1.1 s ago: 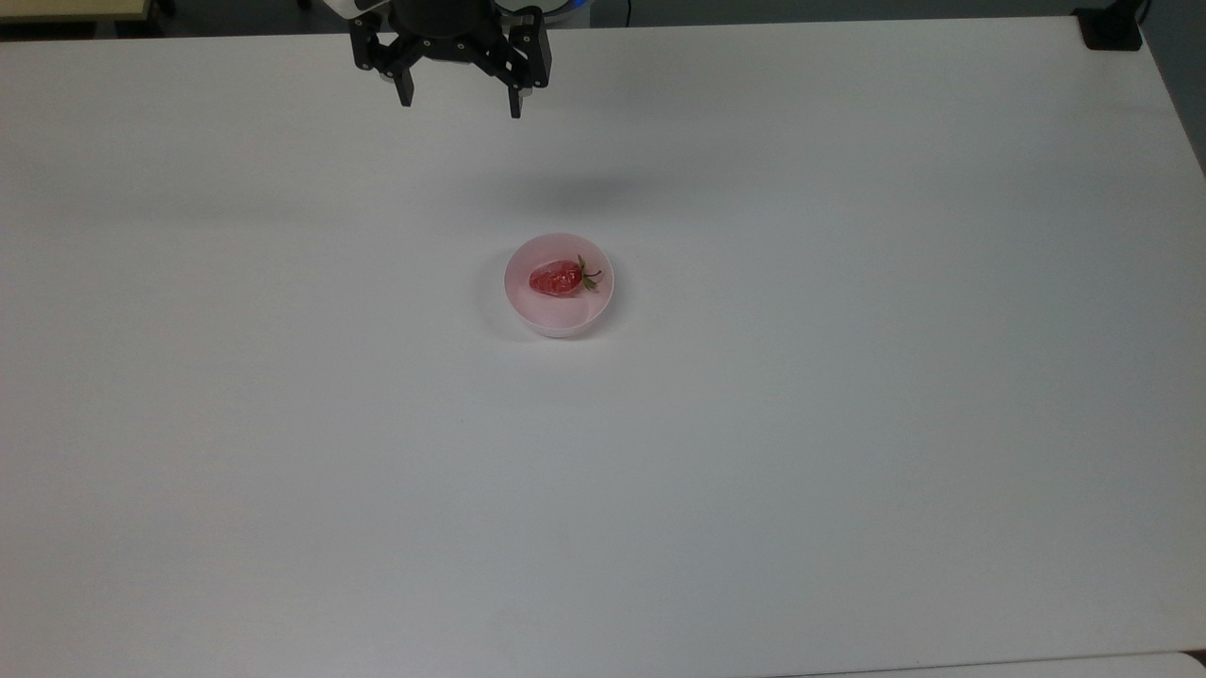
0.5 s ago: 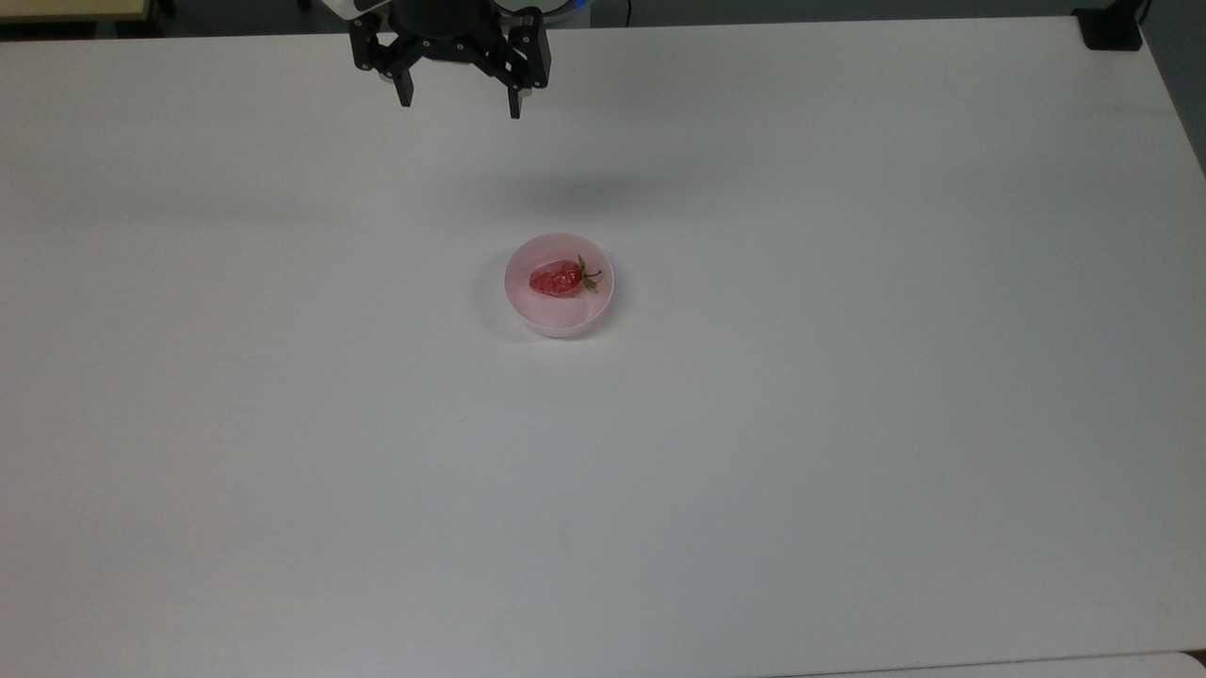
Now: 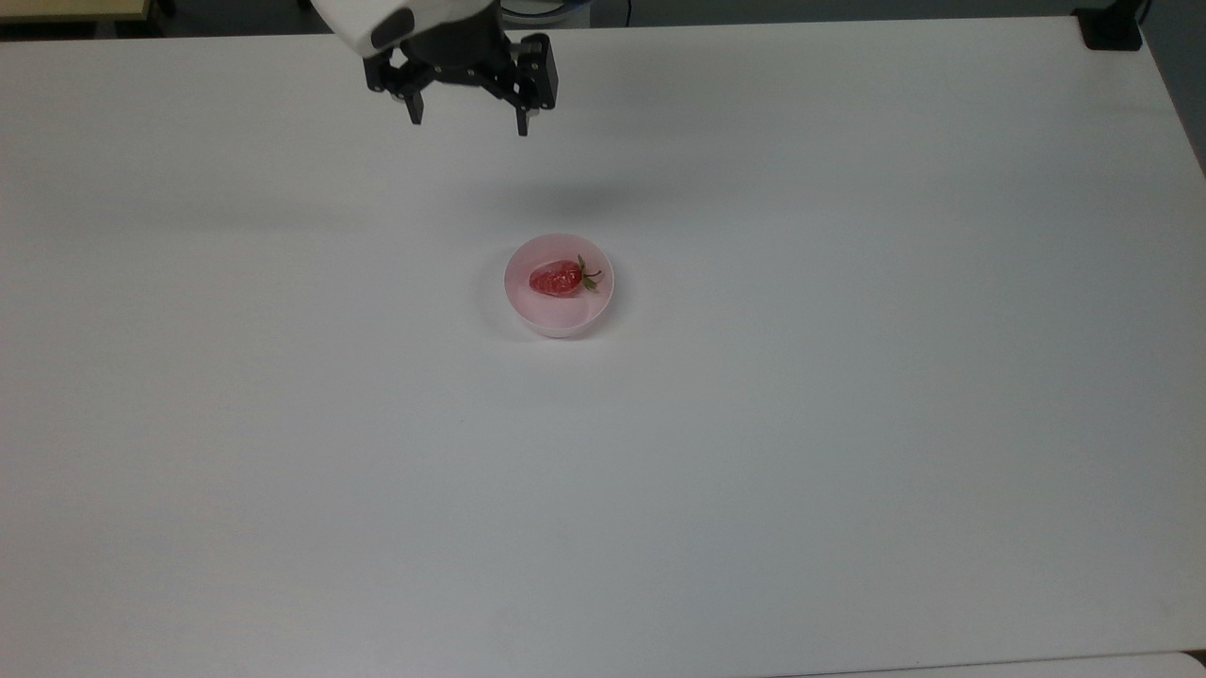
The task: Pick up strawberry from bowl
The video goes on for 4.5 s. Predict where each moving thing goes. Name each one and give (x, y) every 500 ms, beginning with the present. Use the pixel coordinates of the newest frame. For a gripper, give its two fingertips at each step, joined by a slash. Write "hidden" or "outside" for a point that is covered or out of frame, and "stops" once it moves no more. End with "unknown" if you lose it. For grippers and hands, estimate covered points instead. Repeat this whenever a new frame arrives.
red strawberry: (563, 279) (563, 279) (566, 279) (576, 280) (577, 280) (572, 281) (550, 296) (467, 362) (414, 409) (404, 412)
black robot gripper: (416, 122)/(524, 136) (482, 207)/(580, 213) (525, 270)/(611, 271) (535, 283)/(612, 283) (544, 284)/(604, 285) (546, 289)/(596, 290) (521, 306)/(576, 308) (435, 371)/(492, 377) (377, 409)/(442, 419) (344, 381)/(440, 397)

